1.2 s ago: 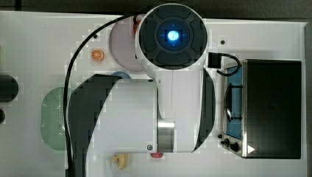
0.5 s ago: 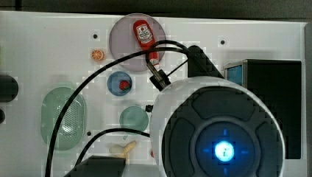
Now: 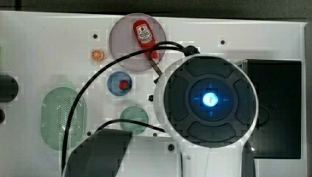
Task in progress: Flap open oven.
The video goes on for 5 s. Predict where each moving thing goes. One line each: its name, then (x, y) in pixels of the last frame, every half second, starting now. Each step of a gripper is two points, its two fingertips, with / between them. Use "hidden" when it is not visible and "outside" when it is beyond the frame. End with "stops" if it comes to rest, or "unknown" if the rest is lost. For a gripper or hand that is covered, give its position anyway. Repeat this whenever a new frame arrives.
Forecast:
blue toaster oven door: (234, 102) hidden (234, 102) (234, 102) (234, 102) (234, 102) (234, 102) (231, 101) (220, 101) (211, 100) (208, 100)
gripper: (180, 108)/(173, 99) (191, 115)/(183, 107) (231, 111)/(222, 107) (257, 109)/(248, 107) (250, 109)/(241, 107) (244, 110)/(236, 109) (243, 107)/(235, 106) (239, 105)/(230, 105) (228, 102)/(220, 102) (204, 98)/(198, 98) (190, 105)/(184, 105)

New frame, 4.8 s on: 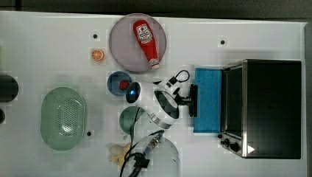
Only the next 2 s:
gripper: (192, 103)/(186, 103) (190, 104)/(184, 104) (181, 99)/(175, 97) (172, 89)/(166, 82) (171, 97)/(164, 88)

